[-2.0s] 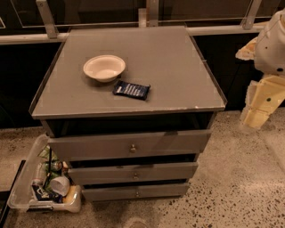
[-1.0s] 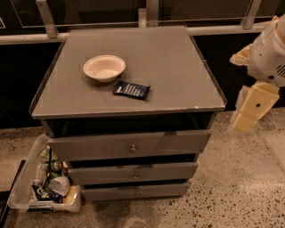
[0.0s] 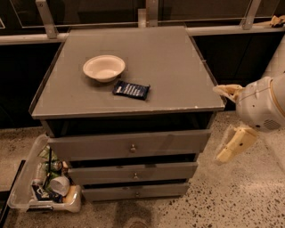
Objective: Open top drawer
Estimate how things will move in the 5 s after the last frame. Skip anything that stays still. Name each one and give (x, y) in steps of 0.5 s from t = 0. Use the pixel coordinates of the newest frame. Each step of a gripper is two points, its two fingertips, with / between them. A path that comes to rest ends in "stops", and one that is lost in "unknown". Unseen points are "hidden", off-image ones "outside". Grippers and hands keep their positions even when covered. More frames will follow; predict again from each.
robot gripper: (214, 89)/(218, 162) (211, 92)/(216, 165) (199, 97)/(207, 171) (189, 103)/(191, 174) (190, 100)/(191, 171) (187, 102)/(189, 172) (183, 112)/(187, 176) (186, 119)/(189, 177) (180, 122)/(182, 175) (173, 124)/(174, 172) (173, 125)/(173, 167)

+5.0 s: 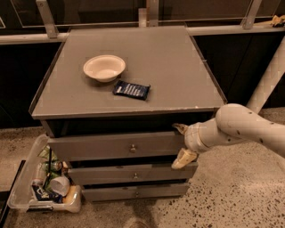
gray wooden top drawer: (130, 140) (130, 140) (130, 142) (129, 144) (129, 144) (129, 144) (129, 144) (129, 145) (129, 147) stops
robot gripper: (173, 125)/(173, 167) (172, 127)/(171, 154) (171, 130)/(171, 145) (170, 133)/(170, 149) (170, 134)/(170, 151) (170, 134)/(170, 151) (171, 135)/(171, 163) (170, 137)/(169, 160) (171, 140)/(171, 156) stops

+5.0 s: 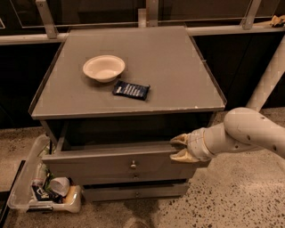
robot gripper: (170, 141)/(170, 157) (170, 141)/(172, 167) (169, 139)/(176, 195) (169, 155)/(175, 198) outside outside (198, 208)/(199, 216) (180, 161)/(183, 178) (174, 140)/(186, 190) (170, 125)/(187, 192) (172, 124)/(187, 186)

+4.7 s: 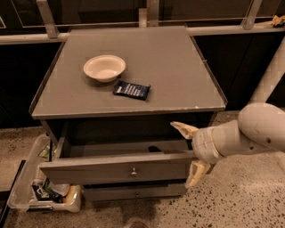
robot gripper: (171, 123)/(187, 187) (173, 125)/(188, 185) (172, 133)/(185, 191) (170, 141)/(183, 198) (170, 145)/(179, 190) (170, 153)/(173, 179) (171, 156)/(171, 176) (171, 155)/(171, 176) (170, 155)/(172, 178) (170, 152)/(175, 186) (171, 155)/(176, 188)

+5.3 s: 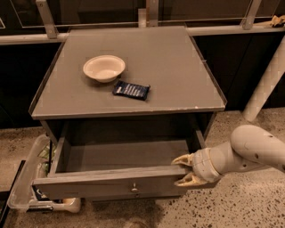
gray wooden top drawer: (130, 159) (130, 160) (130, 160) (130, 160) (130, 161) (130, 162) (130, 164) (130, 167) stops
robot gripper: (172, 163)/(175, 183) (173, 164)/(175, 185) (173, 165)/(175, 185) (173, 165)/(175, 185) (175, 165)/(179, 191) (177, 165)/(185, 201) (178, 173)/(181, 195) (177, 179)/(179, 200) (176, 179)/(178, 201) (176, 179)/(178, 201) outside

